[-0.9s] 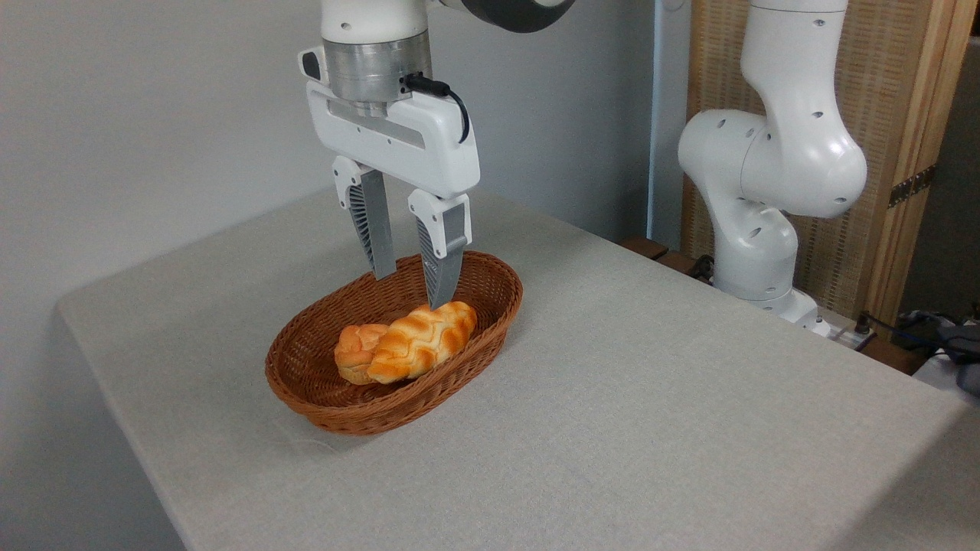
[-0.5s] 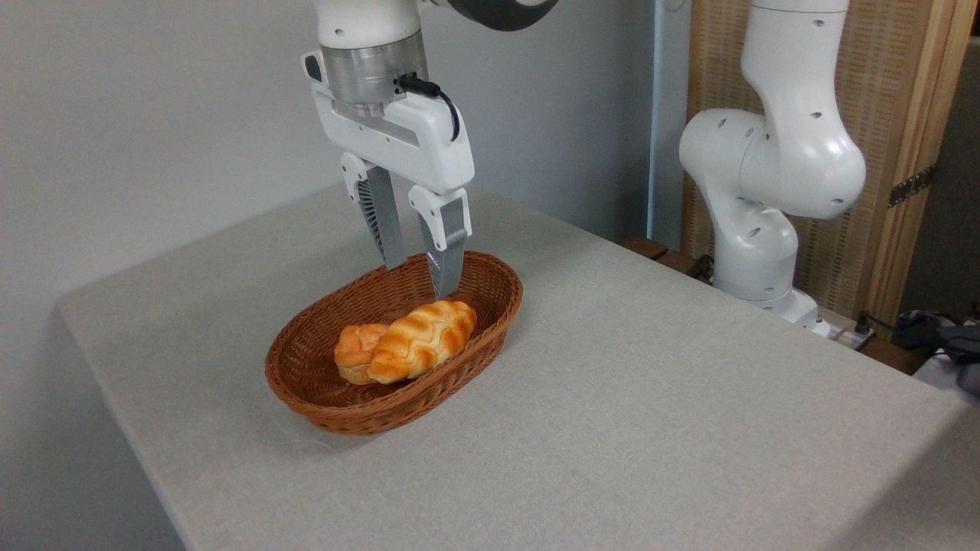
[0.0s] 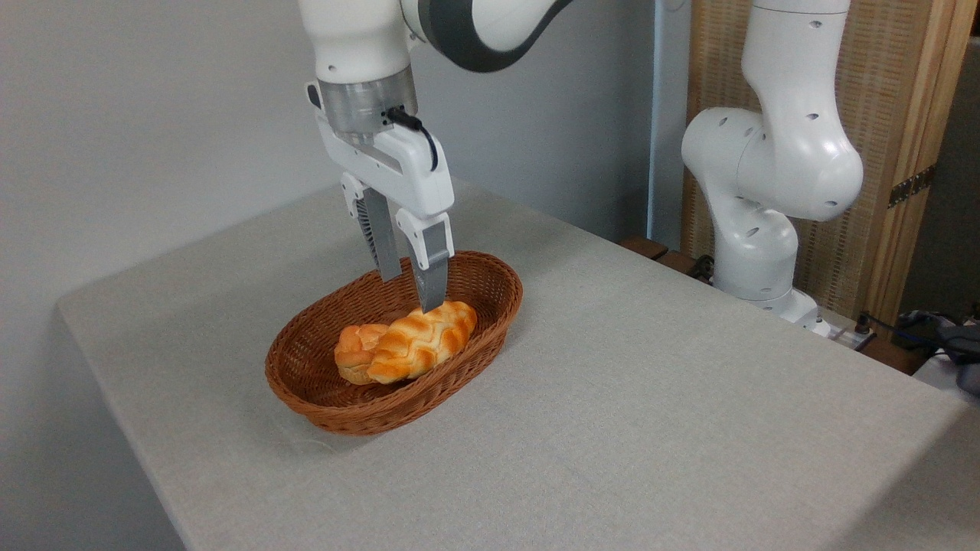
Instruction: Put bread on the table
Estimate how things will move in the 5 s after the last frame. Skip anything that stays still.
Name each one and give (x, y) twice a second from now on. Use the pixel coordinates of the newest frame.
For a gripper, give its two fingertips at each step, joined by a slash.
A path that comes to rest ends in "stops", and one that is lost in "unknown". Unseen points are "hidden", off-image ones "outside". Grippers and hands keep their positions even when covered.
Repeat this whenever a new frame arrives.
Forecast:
long braided bread loaf: (421, 341) (421, 341) (421, 343) (421, 343) (416, 338) (397, 309) (456, 341) (499, 378) (483, 410) (474, 429) (476, 430)
robot gripper: (389, 280)/(430, 311) (398, 315)/(435, 347) (404, 323)/(438, 354) (404, 323)/(436, 352) (412, 328)/(424, 340) (397, 298)/(407, 309) (453, 326)/(469, 340) (496, 366)/(513, 381) (487, 357)/(522, 390) (463, 338)/(510, 381) (436, 317)/(485, 361)

